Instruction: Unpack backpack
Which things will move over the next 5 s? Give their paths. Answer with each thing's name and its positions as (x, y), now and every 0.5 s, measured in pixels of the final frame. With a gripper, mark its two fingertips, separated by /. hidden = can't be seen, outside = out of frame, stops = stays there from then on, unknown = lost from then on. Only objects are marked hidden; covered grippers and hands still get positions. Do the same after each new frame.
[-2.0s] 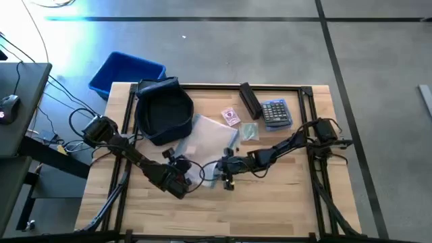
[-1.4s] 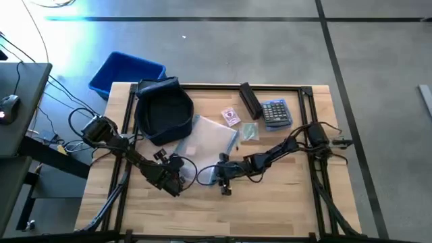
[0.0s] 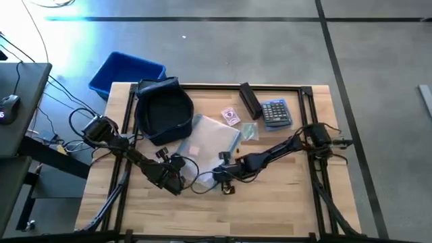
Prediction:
slim purple stationery item: hidden hidden (246, 134) (245, 124) (244, 119) stops
left gripper: (180, 162)/(182, 165) (180, 162)/(182, 165) (180, 162)/(182, 165) (181, 162)/(183, 166) (181, 163)/(184, 167) (181, 163)/(184, 167) (185, 157)/(191, 166) (182, 148)/(191, 157) (180, 146)/(189, 155) (187, 152)/(193, 159) (193, 159)/(196, 163)
right gripper: (214, 171)/(215, 175) (233, 154)/(231, 158) (252, 136)/(248, 140) (249, 127)/(245, 130) (250, 122)/(241, 126) (240, 156)/(236, 165) (229, 164)/(227, 174) (227, 161)/(225, 172) (224, 162)/(222, 171) (221, 163)/(220, 169) (220, 163)/(219, 167)

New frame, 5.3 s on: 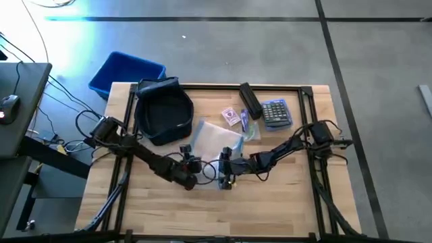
translucent zip pouch with blue edges: (215, 155) (210, 155) (216, 159) (214, 159) (213, 157) (214, 159) (214, 161) (208, 157) (203, 156) stops
left gripper: (196, 163)/(198, 166) (191, 162)/(193, 165) (200, 168)/(201, 171) (190, 159)/(192, 163) (186, 157)/(188, 160) (189, 159)/(191, 162) (193, 156)/(195, 160) (194, 150)/(196, 153) (197, 152)/(199, 155) (200, 150)/(202, 153) (196, 150)/(198, 153)
right gripper: (220, 163)/(219, 167) (219, 163)/(219, 166) (217, 168)/(217, 171) (218, 169)/(218, 172) (221, 167)/(221, 173) (222, 168)/(224, 178) (218, 168)/(219, 178) (215, 167)/(216, 177) (212, 161)/(212, 169) (210, 157)/(209, 163) (226, 151)/(225, 157)

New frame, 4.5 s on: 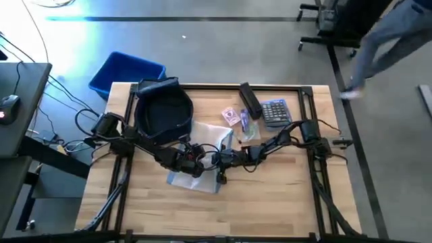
translucent zip pouch with blue edges: (200, 157) (200, 157) (200, 157) (200, 158) (200, 158) (200, 158) (200, 158) (200, 160) (200, 163) (199, 168) (198, 168)
left gripper: (200, 150)/(202, 153) (196, 150)/(198, 153) (193, 149)/(195, 153) (189, 149)/(191, 153) (189, 149)/(191, 153) (189, 149)/(191, 153) (189, 149)/(191, 153) (188, 158)/(190, 162) (190, 166)/(191, 169) (194, 171)/(194, 174) (194, 174)/(194, 178)
right gripper: (210, 157)/(209, 163) (226, 151)/(225, 157) (242, 146)/(240, 151) (259, 140)/(255, 144) (255, 121)/(250, 124) (257, 119)/(248, 126) (238, 155)/(237, 165) (221, 162)/(221, 171) (212, 166)/(212, 174) stops

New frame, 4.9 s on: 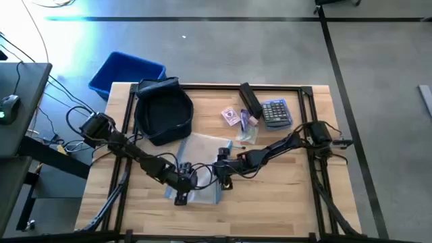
translucent zip pouch with blue edges: (198, 168) (198, 169) (198, 169) (197, 169) (197, 169) (198, 170) (199, 170) (200, 170) (199, 169) (207, 170) (210, 170)
right gripper: (213, 165)/(213, 172) (213, 173)/(215, 181) (214, 180)/(217, 189) (209, 180)/(212, 189) (206, 177)/(210, 187) (208, 179)/(211, 187) (212, 180)/(214, 188) (215, 181)/(216, 189) (211, 180)/(212, 186) (226, 176)/(226, 181) (234, 149)/(232, 154)

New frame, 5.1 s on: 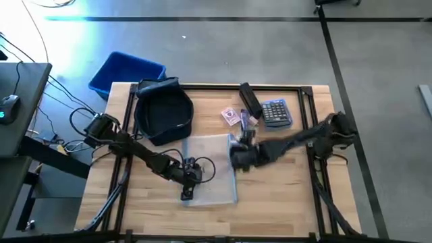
translucent zip pouch with blue edges: (210, 170) (210, 170) (210, 170) (210, 170) (210, 170) (210, 170) (210, 170) (210, 170) (209, 170) (206, 162) (204, 157)
small light blue block: (234, 143) (228, 109) (228, 109) (229, 110) (229, 110) (229, 110) (229, 110) (221, 112) (205, 122) (201, 119) (204, 112)
black calculator: (275, 113) (275, 113) (275, 113) (275, 113) (275, 113) (275, 114) (274, 115) (264, 133) (257, 155) (254, 169) (247, 176)
black rectangular holder with holes: (250, 101) (250, 101) (250, 101) (250, 101) (250, 101) (250, 101) (250, 101) (244, 105) (239, 107) stops
left gripper: (196, 169)/(196, 173) (196, 169)/(196, 173) (196, 169)/(196, 173) (196, 169)/(196, 173) (196, 169)/(196, 173) (196, 169)/(196, 173) (196, 169)/(196, 173) (197, 169)/(197, 172) (196, 168)/(196, 171) (196, 160)/(196, 163) (197, 157)/(197, 160)
right gripper: (236, 142)/(233, 148) (231, 107)/(227, 112) (231, 106)/(226, 113) (239, 104)/(233, 116) (254, 108)/(252, 121) (267, 116)/(266, 129) (270, 120)/(268, 127) (268, 140)/(266, 144) (266, 164)/(263, 167) (263, 179)/(259, 181) (257, 186)/(254, 188)

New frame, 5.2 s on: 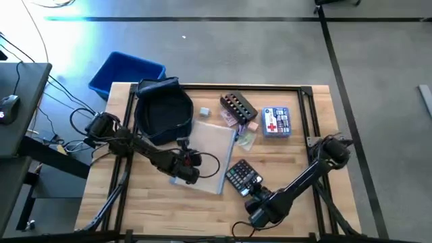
translucent zip pouch with blue edges: (203, 157) (201, 158) (200, 159) (200, 159) (199, 159) (197, 156) (193, 150) (187, 144) (187, 145) (186, 144) (192, 149)
black calculator: (244, 178) (234, 176) (242, 178) (249, 182) (251, 187) (251, 191) (249, 193) (247, 197) (232, 191) (233, 195) (232, 188)
left gripper: (197, 158)/(198, 161) (195, 161)/(197, 165) (201, 175)/(207, 190) (205, 181)/(218, 194) (208, 175)/(222, 183) (207, 173)/(219, 180) (202, 173)/(210, 179) (196, 167)/(202, 171) (199, 175)/(205, 181) (200, 168)/(203, 171) (200, 172)/(204, 175)
right gripper: (254, 187)/(251, 190) (245, 185)/(241, 188) (251, 189)/(248, 191) (258, 193)/(255, 196) (261, 197)/(258, 200) (263, 201)/(260, 203) (263, 203)/(259, 206) (261, 207)/(257, 210) (246, 200)/(242, 202) (246, 204)/(243, 207) (245, 197)/(242, 200)

